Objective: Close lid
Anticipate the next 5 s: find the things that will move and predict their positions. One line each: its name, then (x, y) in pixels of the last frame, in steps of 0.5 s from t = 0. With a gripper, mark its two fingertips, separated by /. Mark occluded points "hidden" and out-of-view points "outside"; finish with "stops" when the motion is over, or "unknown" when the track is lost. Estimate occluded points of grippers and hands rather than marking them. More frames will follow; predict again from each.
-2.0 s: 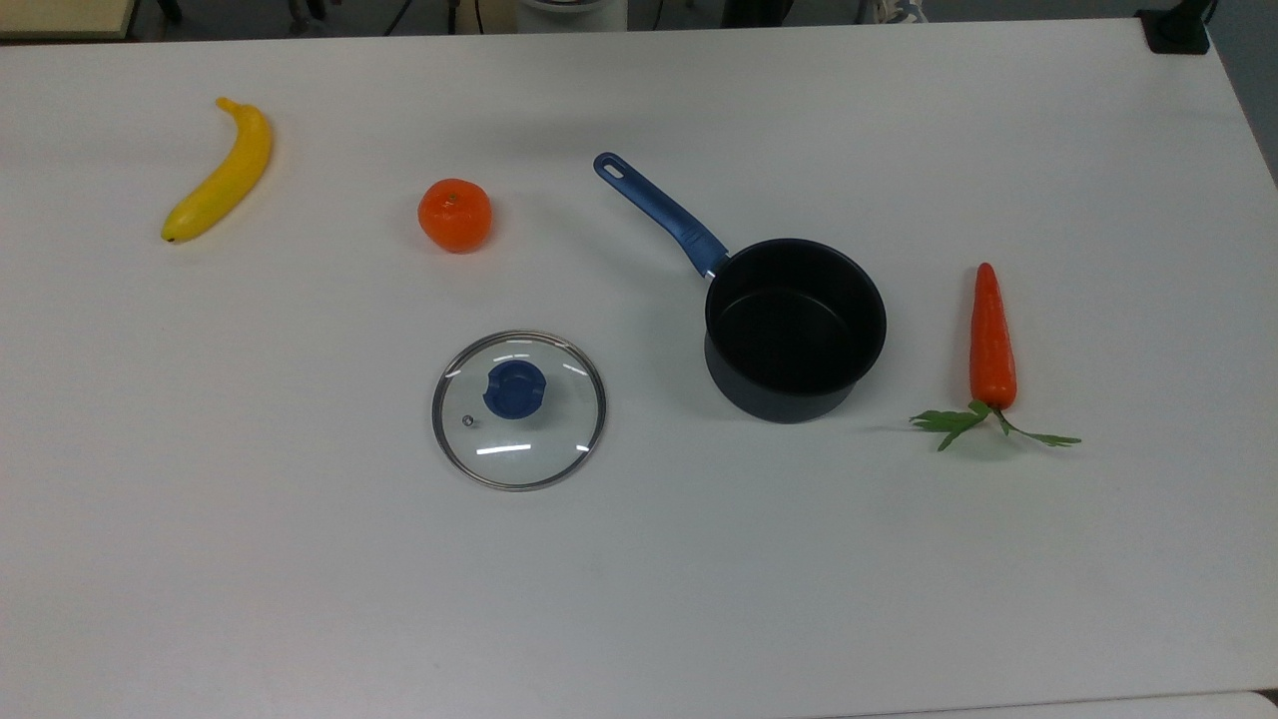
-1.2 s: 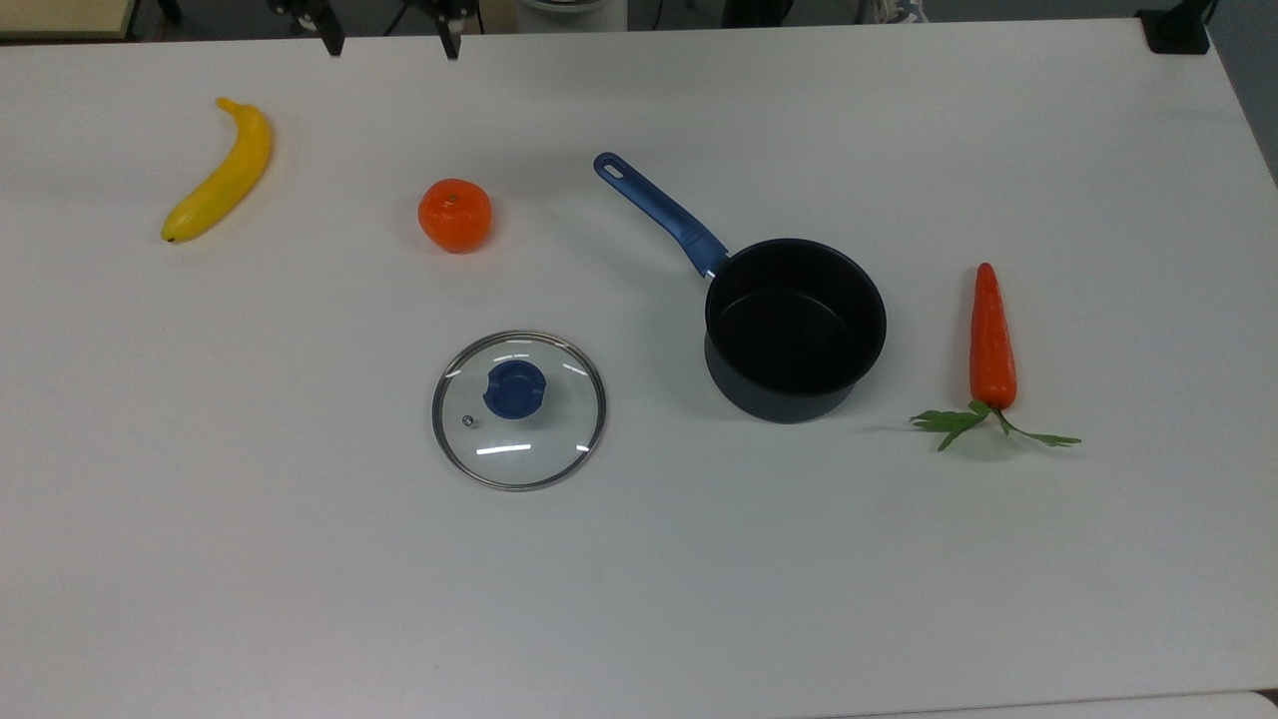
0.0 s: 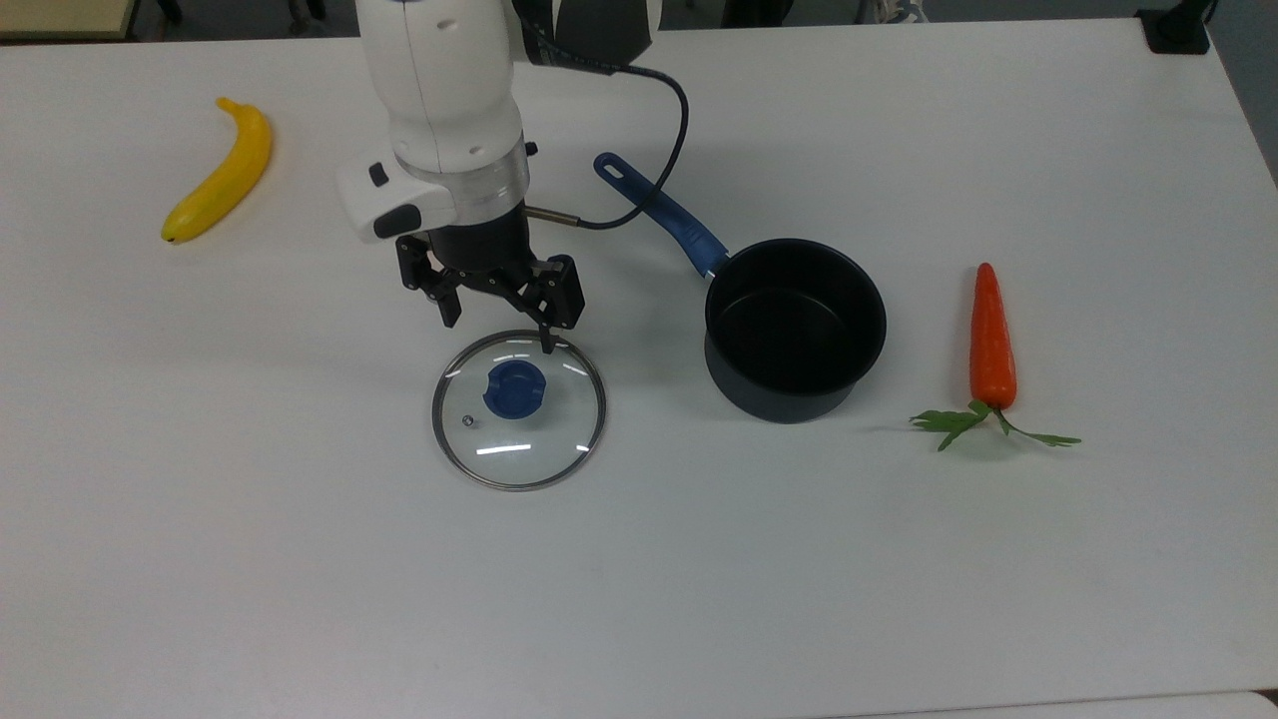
gripper: (458, 319)/(548, 343) (477, 362)/(566, 383) (472, 367)/(561, 381) (436, 363)/(522, 376) (449, 360)/(538, 372) (461, 367)/(549, 380) (462, 379)/(550, 395) (465, 385)/(551, 400) (477, 393)/(544, 405) (482, 397)/(539, 408) (473, 398)/(533, 408)

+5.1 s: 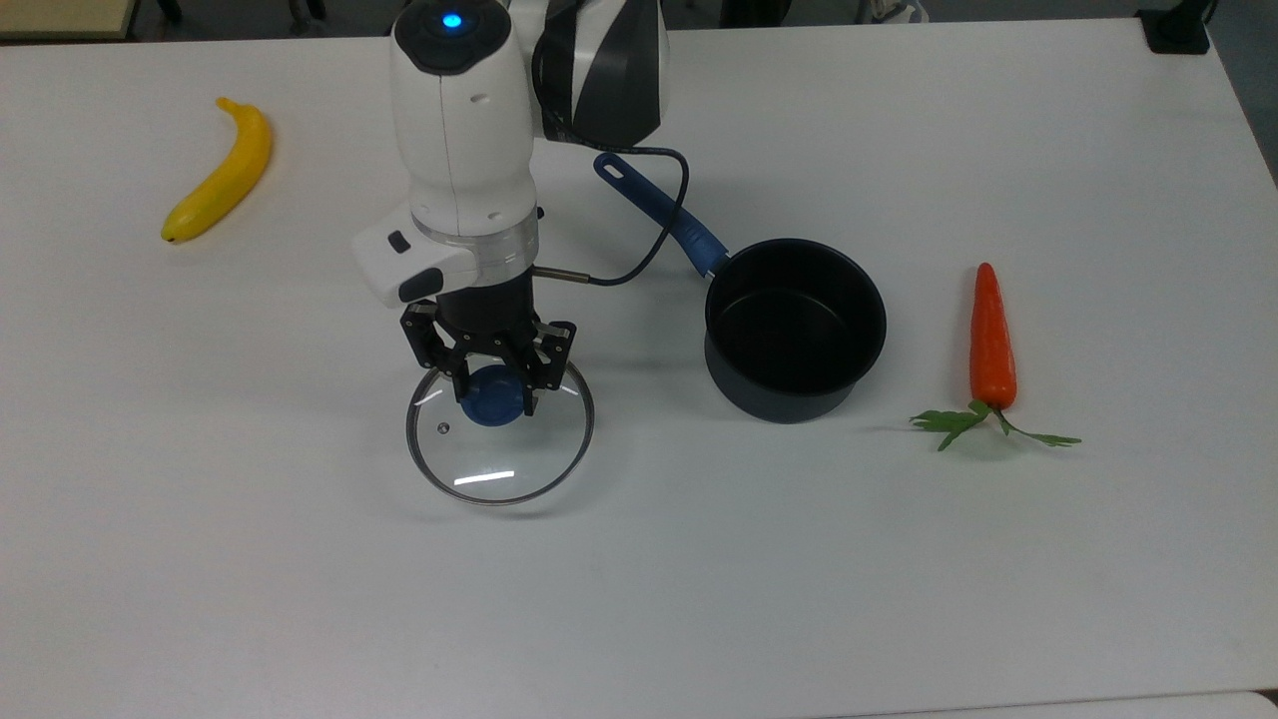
glass lid with blue knob: (499, 419) (517, 398) (607, 375) (730, 345) (796, 322) (806, 307) (790, 309) (795, 318) stops
gripper: (470, 396)/(530, 407) (482, 374)/(542, 386) (568, 350)/(630, 362) (704, 321)/(769, 327) (785, 301)/(849, 302) (786, 280)/(849, 281) (767, 283)/(828, 285) (772, 291)/(833, 294) (767, 294)/(846, 300) (729, 243)/(829, 253) (496, 117)/(604, 125)

